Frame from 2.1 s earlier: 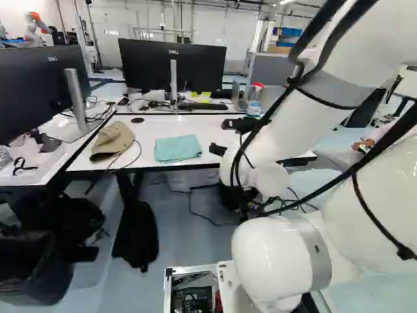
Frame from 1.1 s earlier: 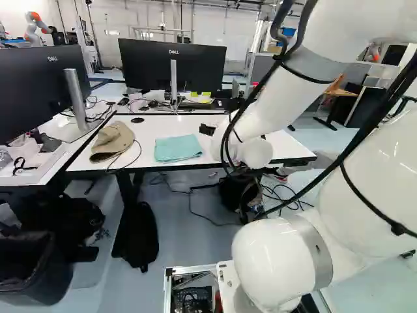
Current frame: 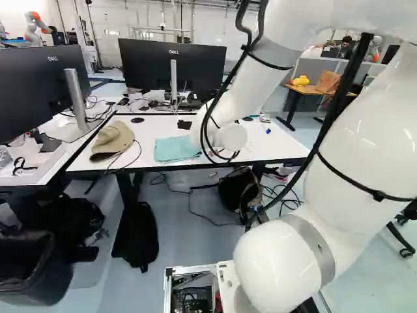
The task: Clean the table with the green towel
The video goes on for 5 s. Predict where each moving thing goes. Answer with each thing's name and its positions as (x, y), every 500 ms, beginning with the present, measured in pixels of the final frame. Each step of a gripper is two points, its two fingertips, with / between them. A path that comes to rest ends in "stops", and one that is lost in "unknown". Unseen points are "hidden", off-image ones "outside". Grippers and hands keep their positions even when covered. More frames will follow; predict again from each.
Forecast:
green towel: (178, 148) (178, 148) (177, 148) (177, 148) (177, 148) (176, 147) (177, 145) (179, 141) (183, 140) (192, 141) (202, 141)
robot's right gripper: (181, 122)/(207, 120) (173, 132)/(199, 129) (167, 140)/(193, 136) (164, 145)/(189, 141) (167, 145)/(185, 142) (175, 144)/(177, 144) (175, 139)/(176, 139) (175, 132)/(176, 132) (179, 130)/(180, 130) (189, 132)/(190, 132) (200, 132)/(201, 132)

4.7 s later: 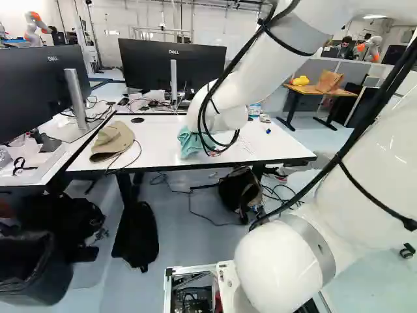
green towel: (196, 141) (206, 140) (216, 140) (226, 139) (235, 139) (244, 139) (249, 139) (250, 141) (249, 146) (247, 150) (247, 152)
robot's right gripper: (193, 132)/(194, 132) (204, 132)/(205, 132) (214, 131)/(215, 131) (224, 131)/(225, 131) (234, 131)/(235, 131) (244, 131)/(245, 131) (251, 131)/(252, 131) (251, 132)/(252, 133) (250, 138)/(251, 139) (249, 144)/(250, 144) (248, 149)/(249, 149)

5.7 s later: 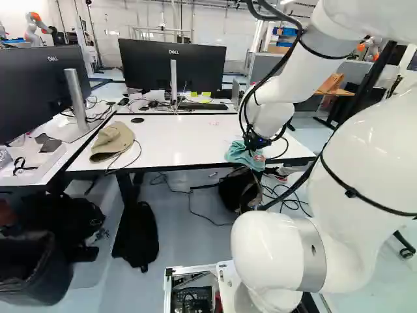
green towel: (246, 155) (247, 152) (251, 148) (252, 144) (250, 140) (244, 137) (236, 136) (233, 140) (232, 144) (236, 148) (239, 152)
robot's right gripper: (248, 151)/(249, 152) (250, 149)/(251, 149) (254, 145)/(255, 145) (256, 141)/(257, 141) (253, 136)/(254, 136) (245, 133)/(246, 133) (237, 133)/(238, 133) (234, 136)/(235, 136) (233, 141)/(234, 141) (234, 146)/(236, 147) (242, 148)/(243, 149)

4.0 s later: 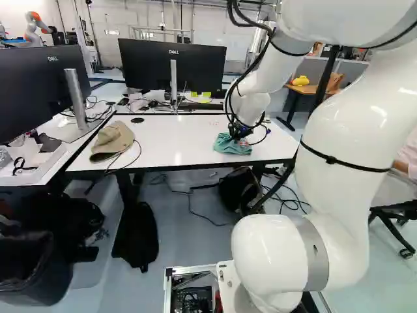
green towel: (232, 144) (236, 148) (239, 152) (247, 149) (246, 145) (238, 141) (231, 138) (224, 139) (222, 142) (226, 145) (235, 147)
robot's right gripper: (233, 141)/(234, 141) (234, 146)/(236, 147) (242, 148)/(243, 149) (250, 146)/(251, 146) (249, 141)/(250, 142) (241, 137)/(242, 137) (232, 134)/(233, 135) (224, 134)/(225, 135) (223, 139)/(224, 139) (228, 143)/(229, 143) (238, 144)/(239, 144)

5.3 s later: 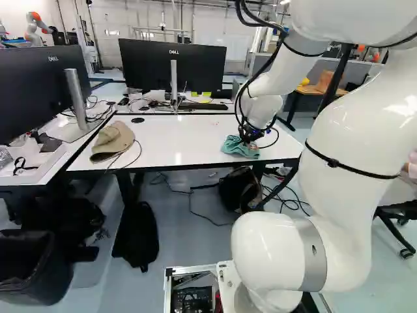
green towel: (240, 147) (240, 146) (235, 141) (228, 143) (222, 146) (222, 145) (223, 143) (227, 138) (233, 136) (241, 135) (245, 134)
robot's right gripper: (243, 144)/(244, 144) (244, 141)/(245, 141) (236, 133)/(237, 133) (228, 135)/(229, 135) (223, 138)/(224, 139) (222, 139)/(224, 139) (222, 134)/(224, 134) (224, 127)/(225, 127) (233, 127)/(234, 127) (242, 127)/(243, 127) (249, 124)/(250, 125)

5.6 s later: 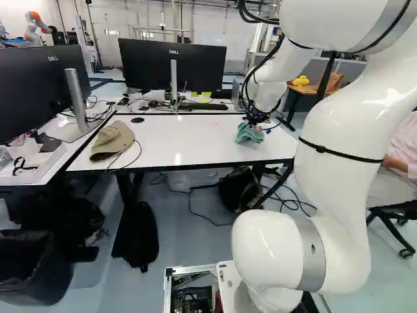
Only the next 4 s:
green towel: (249, 133) (248, 136) (248, 138) (248, 139) (250, 139) (249, 136) (243, 136) (239, 138) (240, 142)
robot's right gripper: (250, 125)/(251, 125) (249, 130)/(250, 131) (248, 133)/(249, 133) (247, 136)/(248, 136) (250, 136)/(251, 136) (250, 133)/(251, 133) (243, 132)/(243, 132) (237, 134)/(238, 135) (238, 139)/(239, 139)

